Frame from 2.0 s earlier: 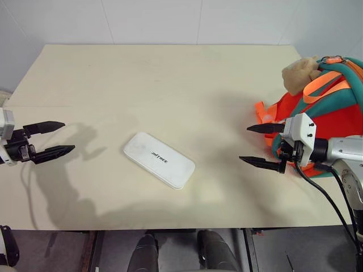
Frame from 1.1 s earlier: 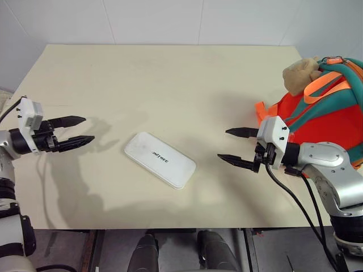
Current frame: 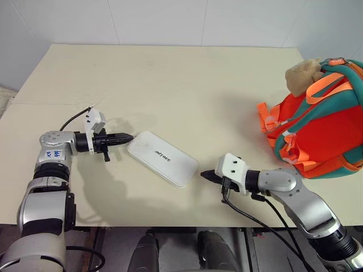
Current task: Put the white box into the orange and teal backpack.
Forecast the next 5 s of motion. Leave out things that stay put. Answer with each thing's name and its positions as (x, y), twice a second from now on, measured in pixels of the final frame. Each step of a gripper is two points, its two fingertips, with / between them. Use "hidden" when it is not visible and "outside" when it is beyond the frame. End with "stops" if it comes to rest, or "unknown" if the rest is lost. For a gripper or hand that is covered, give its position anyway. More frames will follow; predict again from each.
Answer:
white box: (161, 160) (164, 162) (167, 163) (167, 163) (165, 165) (166, 167) (167, 167) (171, 168) stops
left gripper: (133, 136)/(133, 138) (134, 141)/(134, 143) (135, 145)/(135, 147) (134, 146)/(134, 148) (130, 153)/(130, 155) (129, 165)/(129, 168) (130, 168)/(130, 171) (134, 168)/(134, 171) (126, 166)/(129, 169) (113, 157)/(122, 164) (118, 163)/(123, 164)
right gripper: (201, 173)/(200, 175) (201, 171)/(201, 173) (202, 173)/(201, 175) (200, 177)/(199, 179) (200, 173)/(199, 174) (204, 165)/(204, 168) (204, 165)/(204, 167) (208, 165)/(208, 167) (213, 161)/(211, 168) (215, 151)/(211, 173) (211, 146)/(207, 171)

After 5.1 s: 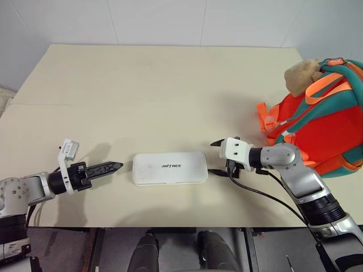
white box: (171, 168) (169, 168) (168, 167) (168, 161) (172, 145) (179, 133) (183, 134) (179, 135) (176, 136) (174, 134) (161, 121)
orange and teal backpack: (326, 119) (326, 119) (326, 119) (326, 119) (326, 119) (326, 119) (326, 119) (325, 117) (324, 116) (322, 116) (303, 112)
tan plush zipper charm: (303, 77) (303, 77) (303, 77) (303, 77) (303, 77) (303, 77) (303, 77) (305, 75) (307, 74) (304, 73) (276, 74)
left gripper: (120, 165)/(123, 164) (129, 166)/(134, 162) (139, 167)/(144, 163) (143, 161)/(146, 158) (145, 146)/(147, 143) (150, 139)/(153, 135) (155, 138)/(158, 134) (153, 139)/(155, 135) (150, 140)/(153, 136) (148, 138)/(151, 134) (135, 128)/(137, 124)
right gripper: (210, 145)/(206, 170) (208, 143)/(205, 168) (207, 142)/(204, 168) (206, 140)/(204, 166) (218, 131)/(210, 157) (268, 120)/(245, 141) (310, 121)/(280, 135) (308, 120)/(278, 129) (305, 114)/(276, 118) (292, 96)/(271, 96) (261, 90)/(254, 90)

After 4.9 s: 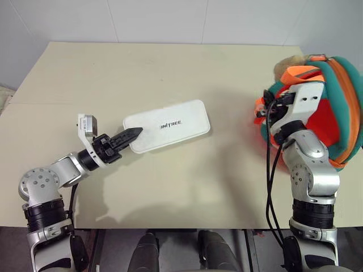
white box: (167, 126) (136, 101) (127, 102) (118, 104) (119, 100) (135, 105) (151, 110) (162, 116) (209, 125) hidden hidden
orange and teal backpack: (315, 113) (258, 109) (234, 119) (233, 131) (232, 131) (234, 130) (235, 130) (234, 129) (231, 128) stops
tan plush zipper charm: (292, 73) (214, 78) (189, 112) (191, 135) (193, 136) (195, 135) (194, 138) (191, 141) (187, 137) (185, 134) (184, 132)
left gripper: (141, 133)/(143, 129) (111, 109)/(113, 105) (100, 108)/(102, 104) (90, 110)/(91, 106) (85, 102)/(89, 103) (96, 99)/(103, 108) (116, 99)/(122, 112) (134, 102)/(139, 118) (194, 116)/(196, 129) (179, 105)/(184, 127) (150, 90)/(159, 124)
right gripper: (272, 91)/(265, 90) (215, 87)/(210, 91) (205, 133)/(203, 139) (217, 161)/(216, 168) (218, 162)/(217, 169) (216, 159)/(215, 166) (215, 158)/(213, 164) (212, 158)/(211, 163) (208, 156)/(206, 160) (206, 155)/(205, 158) (205, 152)/(204, 156)

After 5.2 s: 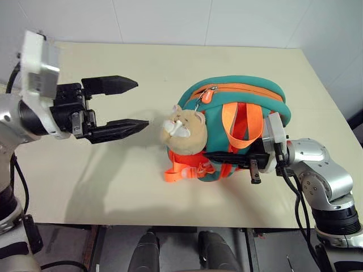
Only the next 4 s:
tan plush zipper charm: (184, 131) (185, 131) (186, 126) (175, 129) (158, 137) (140, 146) (147, 148) (150, 149) (151, 149)
left gripper: (138, 84)/(149, 122) (173, 105)/(184, 142) (184, 113)/(191, 135) (172, 119)/(177, 132) (155, 127)/(159, 140) (137, 135)/(141, 147) (142, 138)/(148, 150) (138, 129)/(145, 148) (131, 116)/(138, 142)
right gripper: (204, 151)/(203, 155) (204, 149)/(203, 153) (203, 146)/(202, 150) (203, 146)/(202, 150) (204, 148)/(203, 153) (204, 150)/(203, 155) (204, 150)/(203, 154) (216, 145)/(210, 160) (234, 140)/(221, 171)

